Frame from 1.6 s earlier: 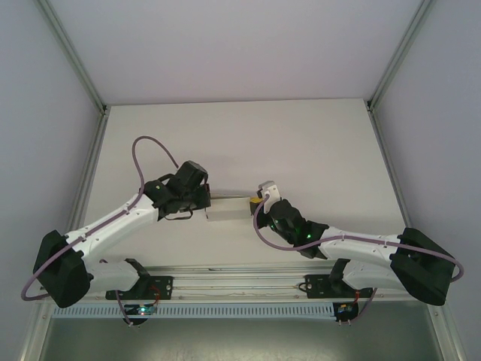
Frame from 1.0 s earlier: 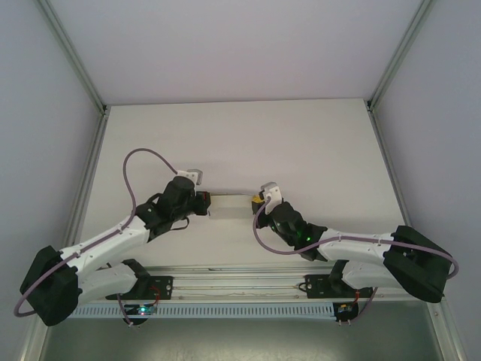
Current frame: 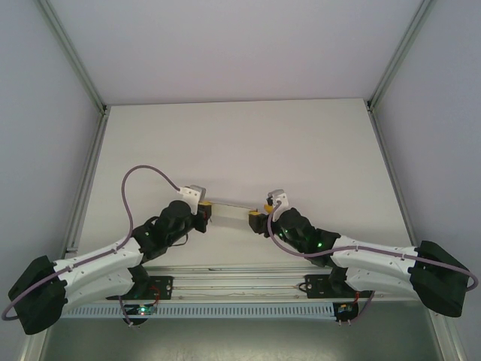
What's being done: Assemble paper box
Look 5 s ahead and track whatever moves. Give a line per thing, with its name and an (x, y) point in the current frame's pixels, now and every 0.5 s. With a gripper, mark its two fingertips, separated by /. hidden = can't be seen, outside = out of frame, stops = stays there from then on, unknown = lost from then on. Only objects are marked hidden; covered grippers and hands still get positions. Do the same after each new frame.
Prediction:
robot's left gripper: (211, 204)/(211, 204) (211, 206)/(211, 206) (210, 207)/(211, 207) (209, 207)/(212, 208) (202, 211)/(226, 224) (193, 198)/(220, 199) (197, 211)/(217, 205) (202, 211)/(213, 204) (202, 212)/(208, 209) (203, 211)/(205, 210) (200, 213)/(202, 212)
robot's right gripper: (250, 212)/(264, 206) (240, 213)/(262, 203) (246, 201)/(268, 197) (249, 208)/(271, 208) (248, 209)/(269, 211) (249, 210)/(268, 211) (247, 210)/(266, 209) (246, 208)/(265, 207) (245, 209)/(263, 206) (243, 210)/(259, 205) (242, 209)/(246, 207)

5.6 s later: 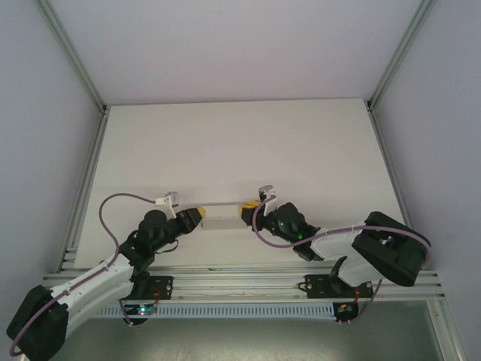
white paper box: (223, 217) (225, 218) (223, 219) (221, 219) (222, 216) (223, 211) (231, 192) (240, 189) stops
robot's left gripper: (201, 211)/(202, 210) (195, 216)/(211, 210) (193, 203)/(212, 198) (174, 184)/(200, 177) (172, 186)/(199, 181) (169, 186)/(196, 180) (168, 189)/(195, 183) (169, 192)/(196, 187) (170, 192)/(197, 187) (154, 175)/(183, 171) (138, 179)/(165, 177)
robot's right gripper: (242, 207)/(245, 205) (240, 207)/(250, 203) (238, 208)/(259, 200) (227, 218)/(237, 191) (225, 223)/(223, 199) (230, 217)/(228, 206) (242, 192)/(241, 182) (244, 197)/(243, 180) (242, 207)/(243, 181) (276, 161)/(303, 147) (308, 168)/(334, 166)

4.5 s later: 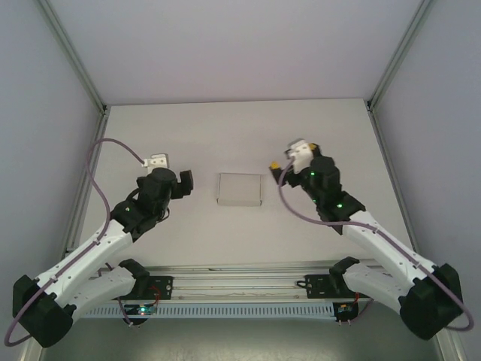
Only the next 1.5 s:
robot's left gripper: (155, 176)/(184, 171) (137, 179)/(165, 177) (138, 174)/(164, 171) (138, 168)/(164, 165)
robot's right gripper: (275, 161)/(302, 147) (308, 168)/(335, 166) (311, 164)/(336, 162) (310, 164)/(335, 162)

